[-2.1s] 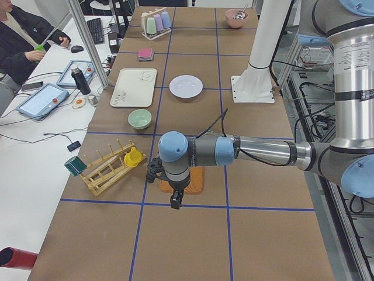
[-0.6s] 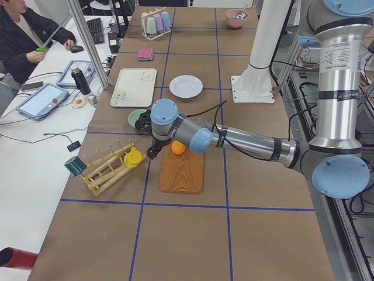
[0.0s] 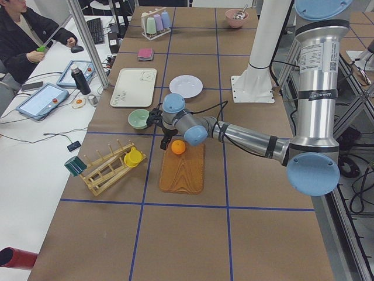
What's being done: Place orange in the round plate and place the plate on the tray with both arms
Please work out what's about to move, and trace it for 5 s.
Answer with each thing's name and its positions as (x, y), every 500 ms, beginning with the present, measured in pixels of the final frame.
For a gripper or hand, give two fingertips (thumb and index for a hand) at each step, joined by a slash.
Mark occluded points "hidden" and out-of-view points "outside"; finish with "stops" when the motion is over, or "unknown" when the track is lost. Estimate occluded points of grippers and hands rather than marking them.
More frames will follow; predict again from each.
orange: (178, 147) (178, 147) (178, 147) (178, 147) (178, 139) (179, 119) (185, 92) (188, 84) stops
green-handled stick: (55, 32) (55, 32) (55, 32) (53, 29) (52, 25) (54, 29) stops
human hand on the right: (67, 44)/(71, 47) (67, 44)/(72, 47) (68, 44)/(72, 46) (65, 42)/(68, 45) (56, 39)/(60, 41) outside outside outside outside outside outside
robot's left gripper: (165, 148)/(173, 134) (173, 148)/(179, 135) (175, 151)/(181, 139) (174, 152)/(180, 140) (173, 148)/(178, 138) (170, 121)/(175, 112) (179, 93)/(181, 85) (185, 86)/(187, 79) (184, 91)/(185, 84) (181, 85)/(184, 76) (170, 89)/(175, 80)
robot's right gripper: (191, 7)/(191, 3) (191, 7)/(191, 3) (191, 7)/(191, 3) (191, 7)/(191, 3) (191, 7)/(191, 3) (190, 7)/(189, 3) (187, 7)/(185, 4) (182, 15)/(181, 12) (180, 22)/(180, 19) (180, 25)/(181, 23) (178, 33)/(182, 33)

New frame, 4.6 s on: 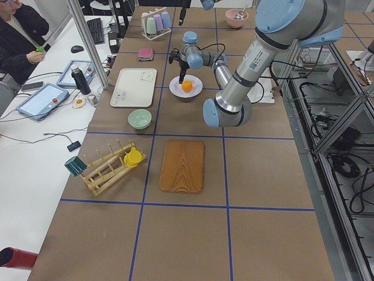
orange: (187, 86) (187, 86) (187, 86) (187, 86) (187, 86) (187, 86) (187, 86) (184, 85) (177, 82) (169, 79) (151, 72)
round white plate: (186, 86) (186, 86) (186, 86) (186, 86) (186, 86) (186, 86) (186, 86) (184, 85) (179, 81) (174, 77) (157, 70)
green-handled stick: (55, 31) (55, 31) (55, 32) (55, 32) (55, 32) (50, 27) (46, 27) (41, 26) (38, 23) (34, 21) (34, 20)
human hand on the left: (42, 52)/(45, 54) (42, 52)/(45, 55) (42, 53)/(45, 55) (42, 52)/(45, 55) (42, 52)/(45, 55) (40, 52)/(43, 54) (38, 52)/(41, 55) (36, 52)/(39, 55) (35, 50)/(38, 53) (33, 47)/(37, 51) (33, 46)/(37, 50)
human hand on the right: outside outside outside outside (17, 6)/(16, 1) (32, 17)/(34, 12) (39, 19)/(42, 13) (46, 22)/(51, 18) (53, 28)/(58, 27) (60, 34)/(66, 36) (61, 35)/(67, 37)
robot's left gripper: (180, 84)/(183, 75) (167, 92)/(173, 83) (150, 124)/(159, 113) (142, 172)/(153, 156) (147, 197)/(157, 177) (149, 198)/(158, 178) (149, 198)/(158, 178) (149, 198)/(158, 178) (148, 197)/(158, 178) (149, 197)/(158, 178) (152, 200)/(161, 180)
robot's right gripper: (180, 26)/(181, 24) (178, 34)/(182, 35) (182, 41)/(188, 45) (191, 48)/(197, 53) (197, 60)/(203, 66) (196, 71)/(203, 75) (193, 75)/(199, 78) (190, 78)/(195, 81) (190, 78)/(191, 79) (183, 69)/(183, 70) (165, 64)/(166, 65)

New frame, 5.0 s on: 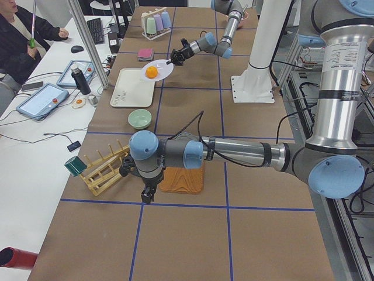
orange: (151, 72) (140, 76) (129, 80) (130, 80) stops
round white plate: (157, 70) (145, 75) (133, 79) (134, 80) stops
robot's left gripper: (152, 200)/(161, 180) (153, 199)/(162, 179) (153, 197)/(162, 177) (153, 196)/(162, 177) (155, 198)/(164, 178) (159, 200)/(168, 180) (162, 202)/(171, 182) (163, 203)/(172, 183) (164, 204)/(173, 184) (166, 206)/(175, 186) (168, 208)/(176, 187)
robot's right gripper: (166, 64)/(166, 65) (148, 68)/(149, 68) (143, 73)/(144, 73) (148, 67)/(155, 71) (154, 59)/(161, 57) (156, 34)/(159, 27) (167, 14)/(166, 7) (183, 6)/(181, 1) (190, 6)/(189, 1) stops

